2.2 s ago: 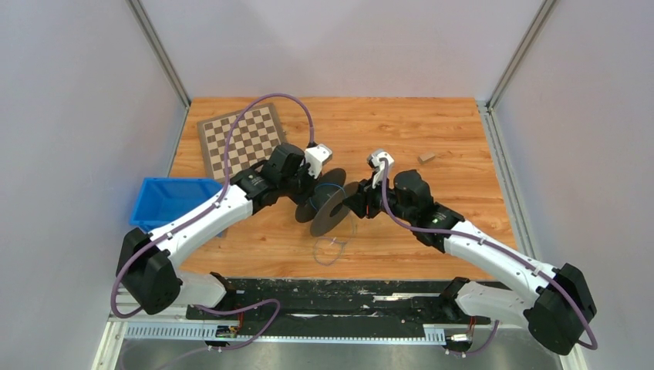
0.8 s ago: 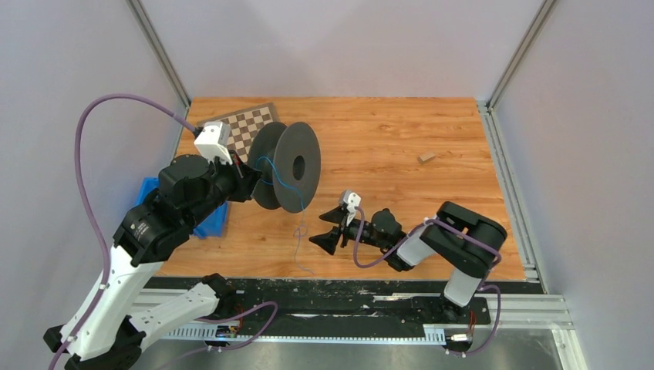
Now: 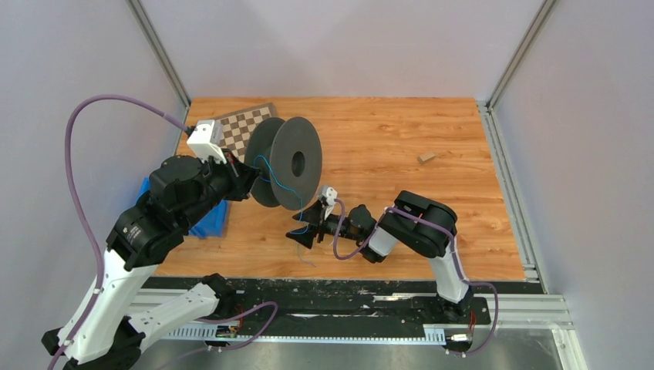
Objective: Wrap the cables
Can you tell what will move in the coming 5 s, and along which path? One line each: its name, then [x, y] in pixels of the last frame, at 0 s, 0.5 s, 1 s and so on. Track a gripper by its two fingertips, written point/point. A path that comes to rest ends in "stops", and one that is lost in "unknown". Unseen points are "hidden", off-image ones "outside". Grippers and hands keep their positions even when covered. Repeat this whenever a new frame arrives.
dark grey spool: [283, 164] [272, 162] [289, 200] [299, 214] [305, 221] [307, 224] [302, 221] [304, 193] [292, 159] [282, 173] [286, 192]
thin blue cable: [283, 196] [287, 195] [324, 181] [325, 185] [327, 186] [326, 189] [327, 187] [312, 190] [292, 188] [281, 180] [287, 186]
robot's left gripper: [260, 169]/[260, 169] [252, 167]/[252, 167] [270, 195]/[270, 195] [278, 208]/[278, 208] [285, 211]/[285, 211] [286, 213]/[286, 213] [283, 218]/[283, 218] [285, 183]/[285, 183] [269, 162]/[269, 162] [265, 176]/[265, 176] [266, 188]/[266, 188]
robot's right gripper: [286, 231]/[293, 216] [315, 217]/[315, 216] [369, 127]/[370, 127] [379, 135]/[379, 135] [378, 145]/[378, 145] [380, 153]/[380, 153] [388, 135]/[388, 135] [359, 190]/[360, 190] [316, 224]/[317, 223] [289, 191]/[289, 190] [295, 164]/[296, 163]

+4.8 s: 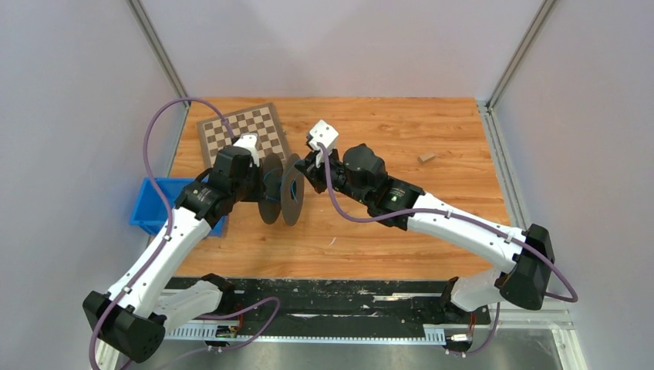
dark grey spool: [281, 189] [295, 199] [302, 203] [303, 182] [304, 170] [305, 166] [303, 165] [302, 161] [294, 155] [300, 157] [301, 165]
thin blue cable: [283, 186] [295, 186] [301, 191] [301, 184] [302, 174] hidden hidden hidden hidden [304, 167] [304, 175]
robot's left gripper: [264, 188]/[264, 188] [277, 196]/[277, 196] [280, 199]/[280, 199] [277, 185]/[277, 185] [278, 177]/[278, 177] [278, 175]/[278, 175] [276, 174]/[276, 174] [275, 173]/[275, 173] stops
robot's right gripper: [296, 165]/[297, 165] [316, 150]/[316, 149] [337, 173]/[338, 173] [341, 195]/[341, 194] [335, 198]/[335, 198] [330, 203]/[332, 201] [329, 207]/[330, 206] [321, 204]/[321, 204] [316, 201]/[316, 201] [329, 208]/[339, 201] [344, 230]/[353, 208]

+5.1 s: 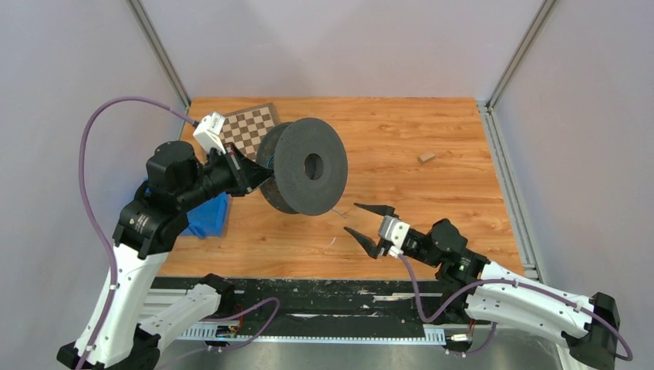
dark grey spool: [301, 167] [306, 181] [307, 183] [307, 190] [325, 192] [325, 193] [328, 188] [331, 177] [333, 170] [335, 167] [335, 165]
thin blue cable: [304, 176] [305, 186] [306, 187] [307, 194] [328, 200] [327, 200] [329, 196] [333, 185] [335, 178] [337, 175] [337, 173]
robot's left gripper: [274, 170]/[274, 170] [279, 182]/[279, 182] [280, 180]/[280, 180] [280, 184]/[280, 184] [293, 184]/[293, 184] [289, 185]/[289, 185] [291, 183]/[291, 183] [295, 173]/[295, 173] [298, 170]/[298, 170] stops
robot's right gripper: [344, 226]/[353, 205] [346, 229]/[349, 215] [347, 234]/[343, 224] [358, 228]/[363, 210] [379, 196]/[395, 184] [364, 219]/[370, 202] [370, 217]/[372, 204] [377, 207]/[381, 194] [376, 221]/[381, 206] [360, 233]/[363, 219] [355, 222]/[358, 213]

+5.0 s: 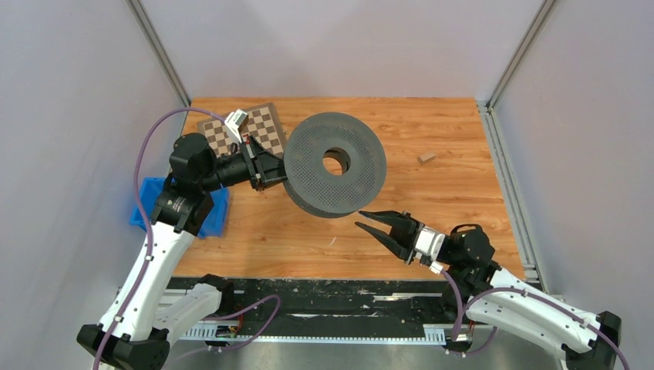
robot's right gripper: [355, 222]/[358, 213] [358, 213]/[362, 205] [352, 210]/[354, 206] [348, 209]/[350, 205] [341, 196]/[341, 195] [340, 196]/[343, 193] [361, 215]/[369, 201] [358, 224]/[364, 210] [349, 222]/[353, 212] [344, 213]/[345, 212] [338, 208]/[339, 208]

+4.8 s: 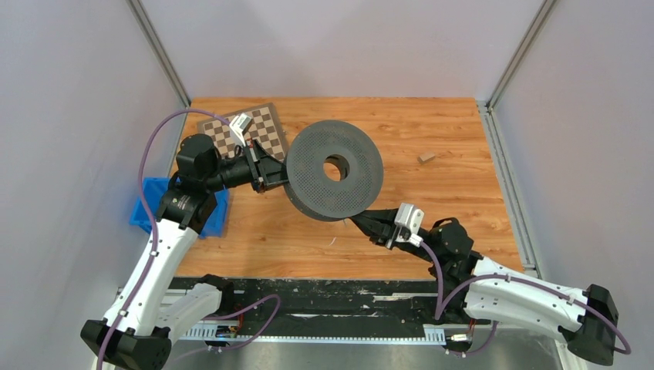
dark grey spool: [333, 171] [332, 170] [331, 167] [323, 158] [317, 151] [313, 146] [314, 148] [321, 154] [324, 157] stops
robot's left gripper: [301, 173]/[301, 173] [301, 173]/[301, 173] [300, 171]/[300, 171] [295, 166]/[295, 166] [292, 163]/[292, 163] [290, 160]/[290, 160] [290, 162]/[290, 162] [296, 167]/[296, 167] stops
robot's right gripper: [341, 210]/[342, 209] [335, 210]/[337, 207] [330, 210]/[332, 207] [321, 195]/[322, 193] [318, 180]/[319, 179] [317, 171]/[318, 170] [317, 172]/[319, 172] [326, 181]/[328, 180] [329, 189]/[332, 187] [336, 193]/[339, 191] [337, 189]/[340, 187]

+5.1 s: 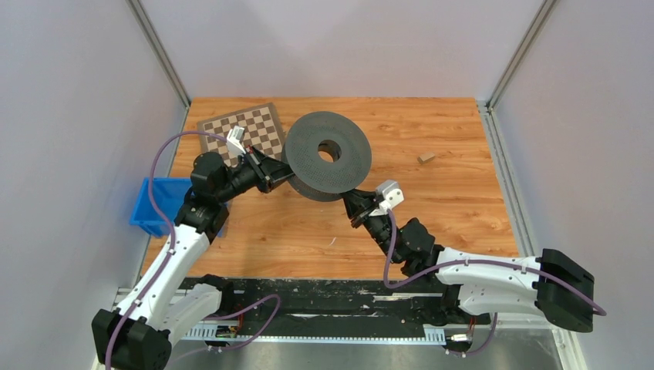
robot's right gripper: [340, 186]/[342, 185] [348, 183]/[352, 181] [353, 192]/[354, 192] [355, 191]/[360, 187] [352, 192]/[358, 187] [353, 189]/[359, 185] [349, 185]/[352, 183] [351, 182]/[352, 182] [341, 188]/[342, 188] [309, 198]/[309, 197] [293, 202]/[294, 201]

